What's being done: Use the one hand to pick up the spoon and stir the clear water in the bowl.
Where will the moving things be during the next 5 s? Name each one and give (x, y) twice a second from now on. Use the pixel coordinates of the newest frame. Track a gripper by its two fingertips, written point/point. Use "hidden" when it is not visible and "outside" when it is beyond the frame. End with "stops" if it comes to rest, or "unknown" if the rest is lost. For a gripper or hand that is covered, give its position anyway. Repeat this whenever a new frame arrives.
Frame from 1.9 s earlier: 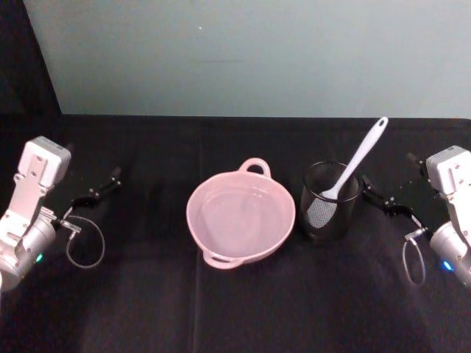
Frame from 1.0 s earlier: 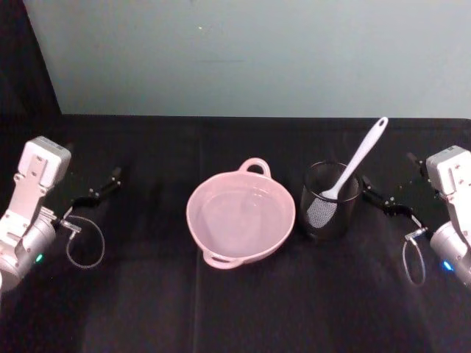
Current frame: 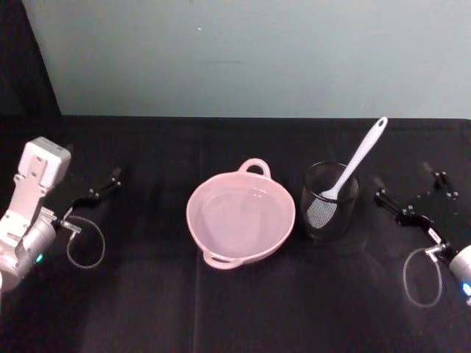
white silicone spoon: (345, 176) (345, 176) (345, 176) (345, 176) (345, 176) (345, 170) (345, 161) (343, 139) (343, 123) (341, 121) (320, 126)
robot's right gripper: (374, 182)/(419, 167) (368, 143)/(399, 146) (368, 122)/(383, 136) (364, 126)/(379, 139) (362, 129)/(377, 135) (367, 128)/(374, 130) (368, 120)/(371, 119) (353, 80)/(358, 78) (348, 65)/(353, 62) (349, 67)/(353, 64) (320, 66)/(325, 62)

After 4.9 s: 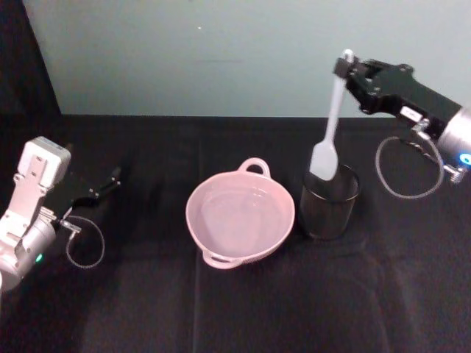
white silicone spoon: (333, 121) (269, 143) (230, 177) (221, 167) (221, 169) (222, 177) (220, 179) (233, 160) (254, 163) (258, 167) (256, 160)
robot's right gripper: (336, 67)/(341, 63) (262, 86)/(266, 82) (222, 138)/(225, 133) (209, 125)/(212, 121) (246, 109)/(250, 106) (253, 126)/(256, 123) (208, 137)/(212, 133) (224, 112)/(228, 109) (260, 117)/(264, 114) (235, 137)/(239, 134) (207, 126)/(210, 122)

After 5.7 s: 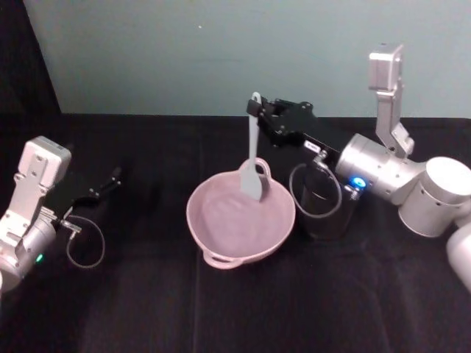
white silicone spoon: (252, 152) (249, 173) (226, 176) (228, 166) (253, 167) (246, 177) (240, 174) (250, 159) (249, 158) (234, 180) (232, 172)
robot's right gripper: (251, 108)/(255, 105) (248, 133)/(252, 129) (212, 134)/(215, 130) (222, 113)/(226, 110) (261, 116)/(265, 113) (244, 137)/(248, 133) (201, 134)/(204, 131) (220, 115)/(223, 112) (260, 107)/(264, 104) (227, 137)/(231, 133) (188, 140)/(192, 136)

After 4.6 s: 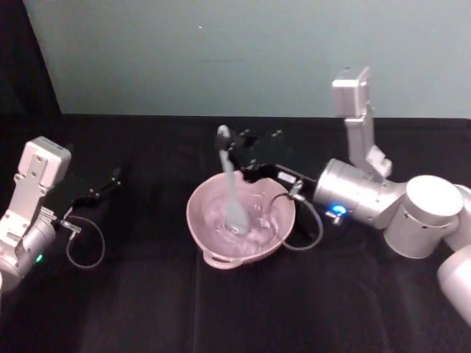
white silicone spoon: (231, 184) (232, 169) (239, 157) (258, 161) (234, 173) (217, 162) (233, 153) (261, 140) (308, 113) (339, 129) (345, 159)
robot's right gripper: (217, 141)/(221, 137) (190, 134)/(194, 130) (235, 110)/(239, 107) (254, 118)/(258, 115) (214, 134)/(218, 129) (195, 120)/(198, 117) (245, 104)/(249, 101) (248, 93)/(252, 89) (311, 54)/(315, 50) (349, 75)/(353, 72) (368, 108)/(372, 107)

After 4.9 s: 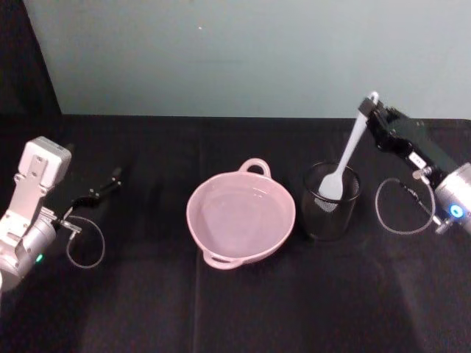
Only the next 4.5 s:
white silicone spoon: (345, 157) (345, 163) (342, 169) (343, 173) (345, 176) stops
robot's right gripper: (363, 105)/(368, 104) (378, 112)/(381, 113) (371, 119)/(374, 119) (367, 124)/(370, 125) (366, 126)/(377, 129) (362, 142)/(386, 146) (388, 171)/(422, 169) (380, 166)/(418, 156) (369, 176)/(408, 157) (369, 175)/(408, 157)

